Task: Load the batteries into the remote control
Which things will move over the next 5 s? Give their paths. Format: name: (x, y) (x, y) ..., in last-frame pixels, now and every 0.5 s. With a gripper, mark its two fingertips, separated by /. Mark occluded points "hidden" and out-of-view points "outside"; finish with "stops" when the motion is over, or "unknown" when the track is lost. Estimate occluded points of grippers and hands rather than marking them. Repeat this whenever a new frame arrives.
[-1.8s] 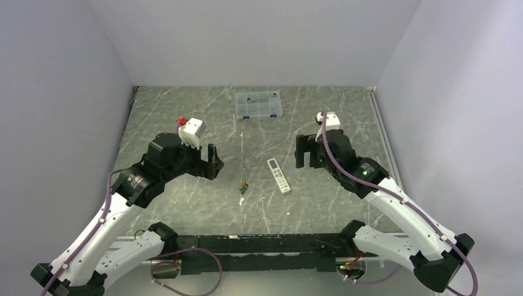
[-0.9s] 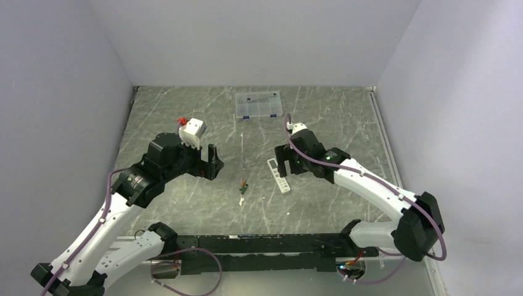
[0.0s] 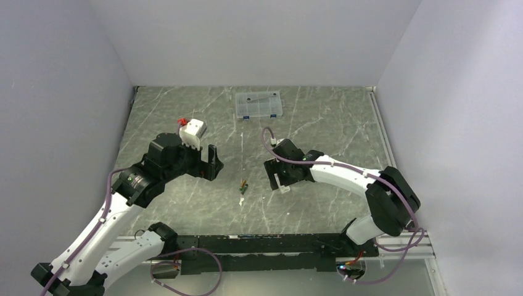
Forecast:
white remote control: (279, 176) (279, 176) (279, 176) (279, 176) (279, 176) (278, 175) (273, 174) (265, 180) (255, 190) (250, 193) (248, 192)
robot's left gripper: (200, 155)/(223, 164) (201, 156)/(223, 164) (201, 156)/(223, 164) (201, 156)/(223, 164) (201, 156)/(223, 164) (201, 156)/(224, 164) (214, 162)/(235, 168) (225, 168)/(242, 168) (231, 174)/(245, 172) (233, 184)/(244, 181) (237, 189)/(244, 186)
robot's right gripper: (272, 186)/(290, 180) (275, 190)/(291, 184) (277, 190)/(291, 185) (280, 188)/(288, 185) (279, 188)/(287, 185) (278, 186)/(286, 183) (280, 188)/(287, 185) (272, 196)/(279, 190) (265, 205)/(270, 198) (262, 207)/(267, 199) (260, 205)/(264, 196)

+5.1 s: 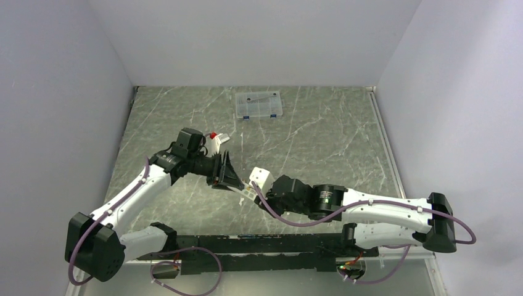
white remote control: (248, 192) (247, 191) (247, 191) (250, 188) (251, 185) (252, 183) (253, 180) (255, 179) (256, 178) (257, 177) (260, 175)
robot's left gripper: (238, 189)/(244, 186) (241, 188)/(243, 187) (241, 188)/(243, 187) (241, 184)/(243, 183) (242, 182)/(243, 179) (241, 182)/(243, 179) (244, 176)/(244, 173) (244, 178)/(245, 174) (244, 177)/(245, 173) (244, 177)/(245, 173) (243, 184)/(245, 170)
robot's right gripper: (260, 205)/(265, 196) (261, 206)/(265, 197) (260, 207)/(268, 193) (262, 205)/(274, 182) (261, 196)/(271, 171) (259, 195)/(265, 169) (258, 201)/(260, 177) (258, 192)/(261, 174) (262, 184)/(263, 176) (262, 182)/(263, 178) (265, 179)/(266, 175)

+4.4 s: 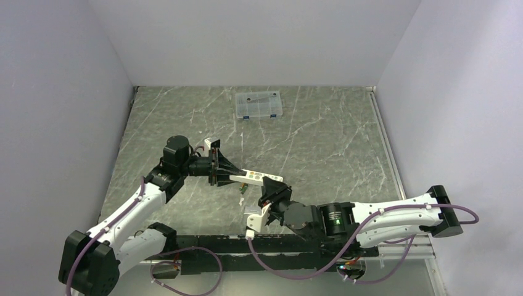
white remote control: (257, 177) (259, 175) (265, 173) (269, 169) (271, 166) (270, 167) (269, 169) (264, 170) (254, 176) (245, 182) (243, 183)
white battery cover: hidden hidden hidden hidden hidden hidden hidden (275, 180) (266, 185) (259, 190) (256, 191)
robot's left gripper: (244, 177)/(245, 173) (243, 183)/(245, 171) (240, 179)/(245, 164) (235, 176)/(244, 166) (227, 172)/(240, 167) (227, 180)/(241, 175) (228, 174)/(238, 172) (230, 172)/(236, 171) (232, 173)/(235, 172) (232, 176)/(233, 176) (231, 177)/(231, 177)
robot's right gripper: (262, 182)/(263, 178) (264, 180)/(265, 176) (270, 179)/(272, 175) (275, 176)/(277, 171) (279, 171)/(282, 167) (280, 169)/(284, 165) (279, 173)/(281, 170) (270, 176)/(271, 174) (260, 181)/(260, 180) (251, 184)/(251, 183) (249, 184)/(248, 183)

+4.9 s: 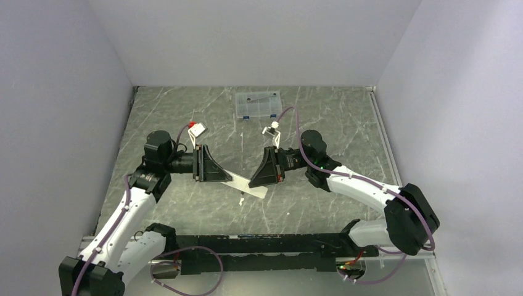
white remote control: (243, 183) (242, 184) (242, 180) (243, 176) stops
white battery cover: (256, 191) (256, 191) (255, 185) (255, 179) (255, 175) (255, 175) (255, 174) (255, 173) (256, 175) stops
robot's left gripper: (231, 177)/(232, 177) (231, 178)/(231, 178) (230, 175)/(231, 175) (228, 171)/(229, 171) stops
robot's right gripper: (249, 184)/(248, 183) (249, 185)/(248, 184) (254, 183)/(255, 178) (263, 178)/(267, 174) (261, 176)/(264, 174) (258, 175)/(261, 173) (257, 174)/(259, 173) (258, 173)/(259, 172) (260, 175)/(262, 174) stops

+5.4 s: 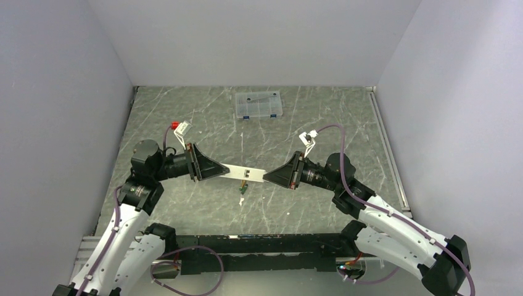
white remote control: (241, 173) (241, 170) (240, 169) (238, 172) (239, 176) (240, 181) (240, 182) (240, 183) (240, 185) (238, 196) (237, 205)
white battery cover: (260, 175) (262, 175) (266, 176) (279, 164) (291, 157) (303, 153) (302, 152) (300, 155) (300, 156) (300, 156) hidden
robot's left gripper: (228, 168)/(228, 168) (228, 166)/(228, 166) (227, 166)/(228, 166) (226, 168)/(228, 168) (229, 171)/(230, 171) (229, 176)/(230, 176) (229, 178)/(230, 178) (229, 178)/(230, 178) (228, 179)/(230, 179) (227, 189)/(229, 188) (226, 204)/(228, 203)
robot's right gripper: (263, 176)/(264, 176) (266, 176)/(266, 176) (270, 178)/(270, 178) (281, 166)/(281, 166) (293, 155)/(293, 155) (303, 153)/(303, 153) (302, 151)/(302, 151) (301, 154)/(303, 156) (305, 154)/(310, 159) (308, 152)/(315, 156) (284, 164)/(292, 164)

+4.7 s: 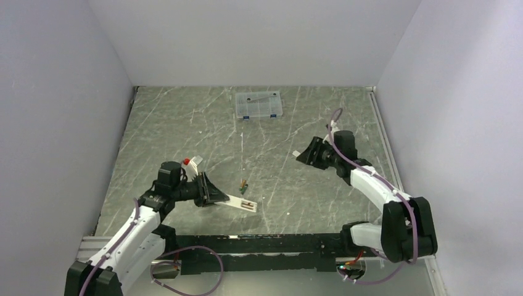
robot's left gripper: (227, 199)/(228, 198) (227, 204)/(228, 202) (229, 203)/(230, 202) (230, 204)/(231, 203) (229, 205)/(231, 203) (225, 210)/(230, 206) (224, 211)/(232, 204) (222, 209)/(232, 201) (217, 208)/(231, 199) (213, 209)/(230, 201) (210, 205)/(228, 199)
robot's right gripper: (298, 158)/(305, 160) (275, 167)/(284, 167) (258, 177)/(267, 176) (246, 183)/(256, 181) (243, 186)/(252, 185) (244, 188)/(253, 187) (245, 186)/(256, 186) (248, 186)/(259, 185) stops

